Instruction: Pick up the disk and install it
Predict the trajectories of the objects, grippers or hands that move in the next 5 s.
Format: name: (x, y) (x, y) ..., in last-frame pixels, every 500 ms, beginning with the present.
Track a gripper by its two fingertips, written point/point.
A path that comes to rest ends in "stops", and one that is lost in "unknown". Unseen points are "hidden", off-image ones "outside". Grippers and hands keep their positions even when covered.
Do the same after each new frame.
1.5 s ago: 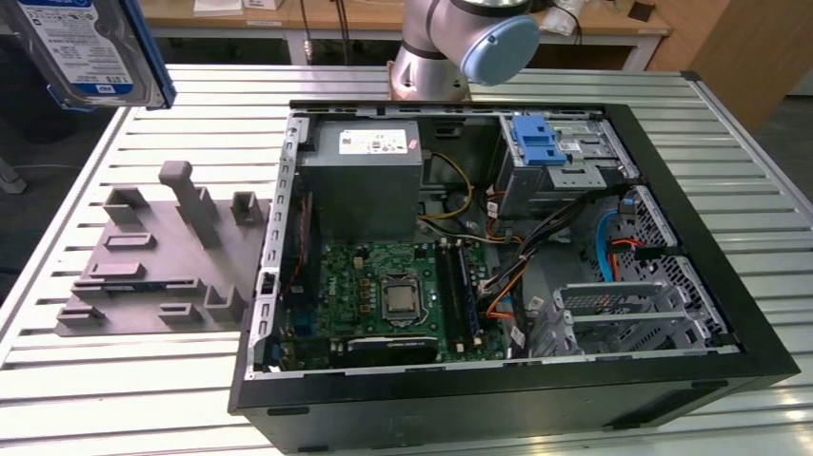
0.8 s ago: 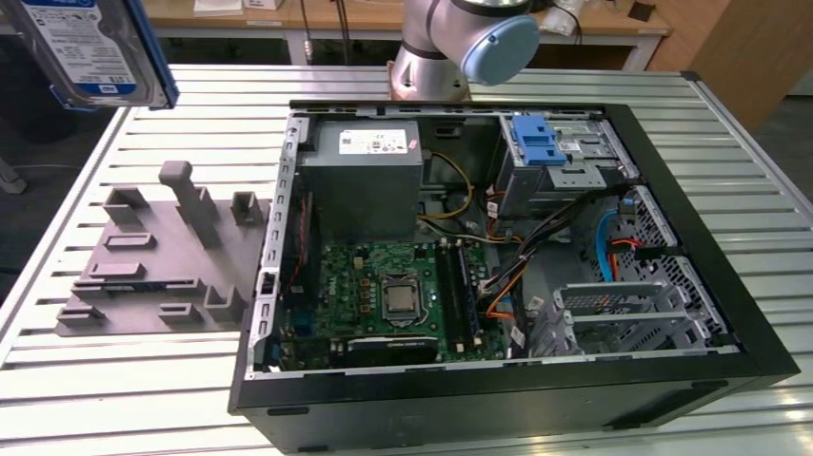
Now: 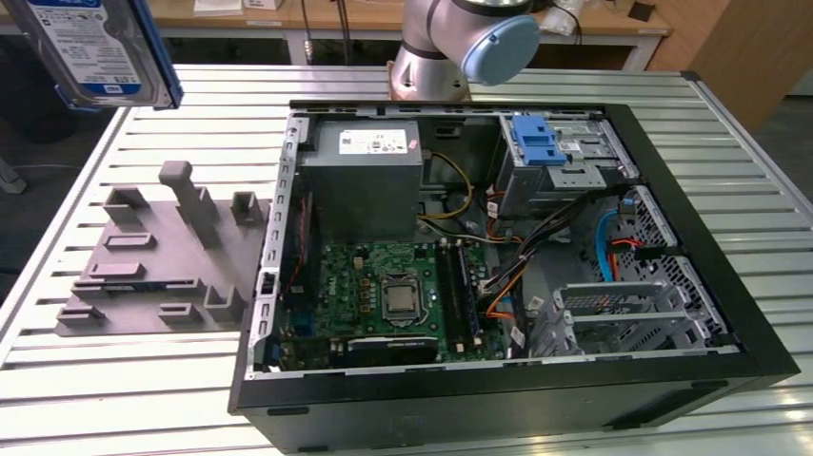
hard disk in blue caddy: (90, 27) (93, 27) (97, 27) (100, 27) (103, 27) (109, 27) (114, 28) (115, 31) (114, 36) (114, 40) (118, 45)

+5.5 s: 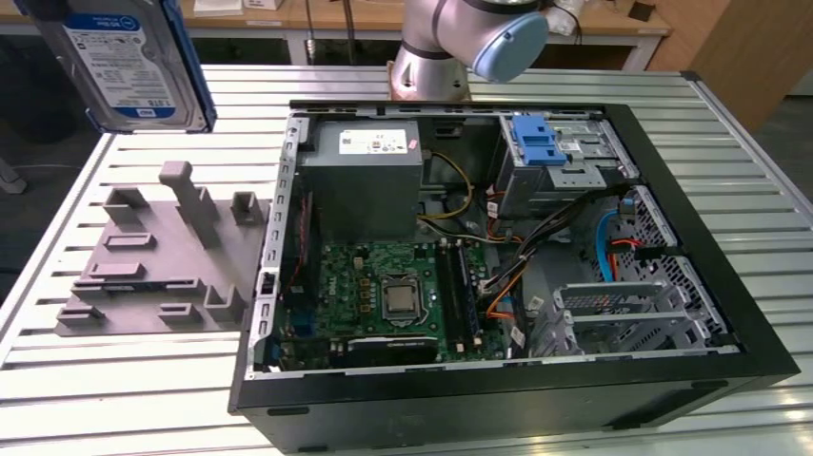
hard disk in blue caddy: (130, 49) (153, 50) (175, 51) (198, 52) (221, 53) (243, 54) (256, 58) (267, 62) (277, 66) (285, 72) (281, 82)
black two-finger gripper: (53, 19)/(62, 6) (80, 21)/(88, 8) (106, 22)/(113, 9) (133, 23)/(139, 10) (160, 24)/(166, 11) (186, 25)/(192, 12) (201, 29)/(206, 16) (213, 34)/(218, 20) (225, 38)/(230, 24) (235, 44)/(239, 30) (234, 54)/(238, 39)

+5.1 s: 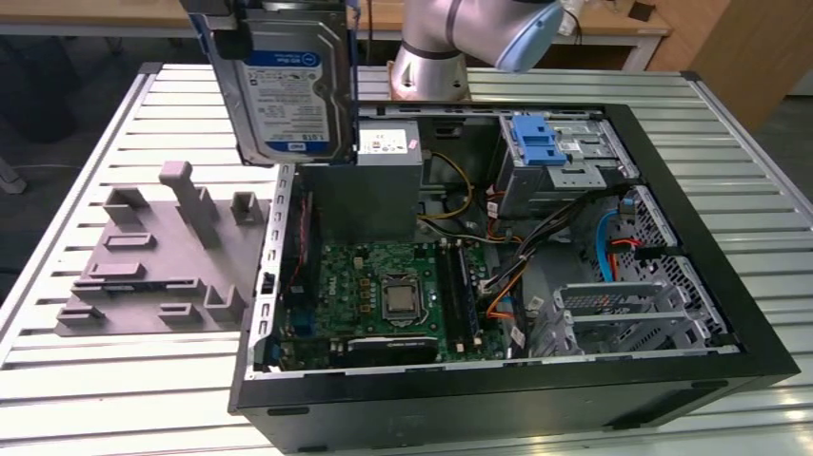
hard disk in blue caddy: (281, 84) (310, 86) (338, 88) (365, 91) (389, 94) (405, 98) (415, 106) (435, 112) (458, 114) (463, 115) (465, 115)
black two-finger gripper: (234, 56)/(238, 41) (262, 59)/(265, 44) (290, 62)/(293, 47) (320, 66)/(322, 51) (345, 70)/(346, 55) (363, 75)/(365, 60) (373, 84)/(373, 68) (395, 90)/(395, 75) (420, 94)/(420, 79) (425, 95)/(425, 79) (427, 95)/(427, 80)

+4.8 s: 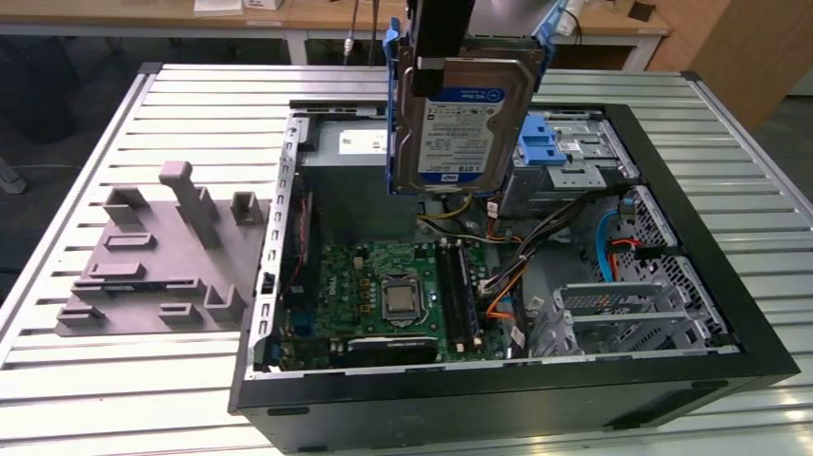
hard disk in blue caddy: (465, 115) (465, 115) (465, 118) (466, 122) (470, 126) (474, 131) (478, 135) (481, 146) (489, 152) (506, 154) (518, 156)
black two-finger gripper: (427, 95)/(427, 80) (427, 95)/(427, 80) (427, 97)/(427, 82) (428, 101)/(428, 86) (432, 106)/(431, 91) (435, 111)/(434, 95) (439, 116)/(438, 100) (443, 128)/(442, 111) (450, 134)/(448, 118) (470, 136)/(468, 119) (484, 139)/(481, 122)

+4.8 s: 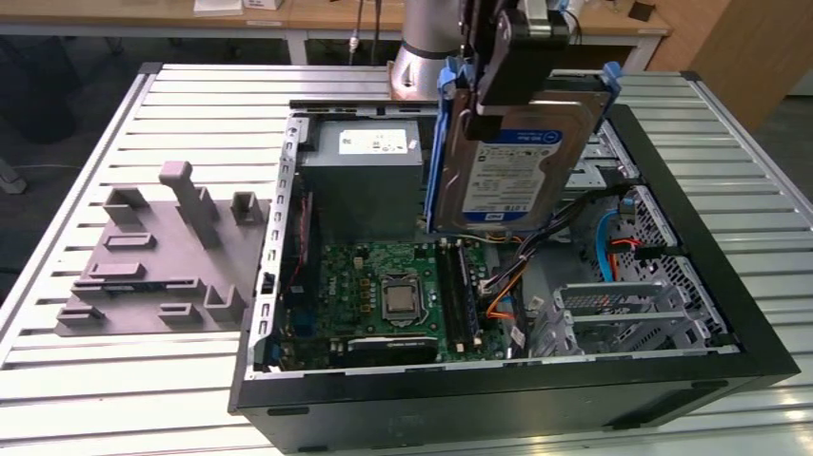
hard disk in blue caddy: (516, 155) (522, 159) (524, 162) (525, 165) (525, 165) (527, 168) (530, 173) (535, 182) (553, 184) (567, 187) (573, 192)
black two-finger gripper: (481, 137)/(479, 120) (488, 142)/(485, 126) (490, 147)/(487, 130) (490, 149)/(488, 133) (490, 149)/(488, 133) (493, 153)/(490, 137) (496, 160)/(493, 143) (500, 170)/(498, 152) (521, 171)/(518, 154) (536, 175)/(533, 157) (544, 180)/(540, 162)

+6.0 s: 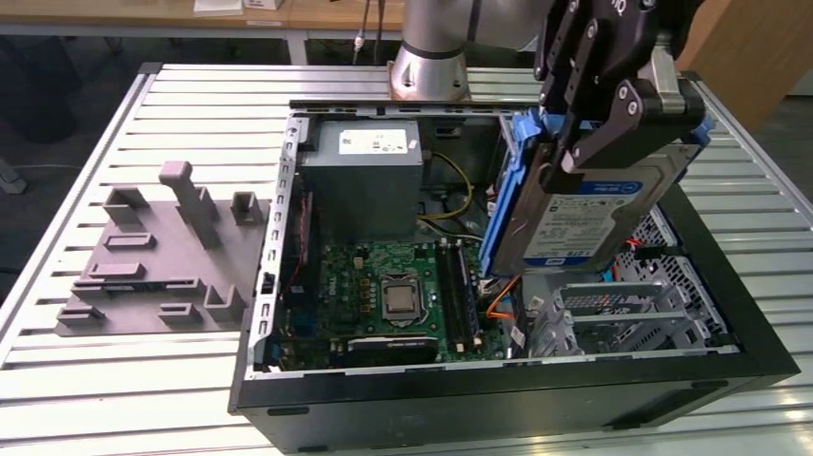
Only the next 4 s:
hard disk in blue caddy: (587, 201) (596, 207) (606, 212) (618, 215) (633, 217) (644, 218) (649, 218) (662, 219) (671, 221)
black two-finger gripper: (559, 191)/(554, 174) (569, 197)/(564, 179) (579, 203)/(574, 184) (593, 207)/(588, 188) (610, 209)/(604, 190) (622, 211)/(616, 192) (629, 212)/(622, 193) (643, 212)/(636, 193) (654, 215)/(646, 196)

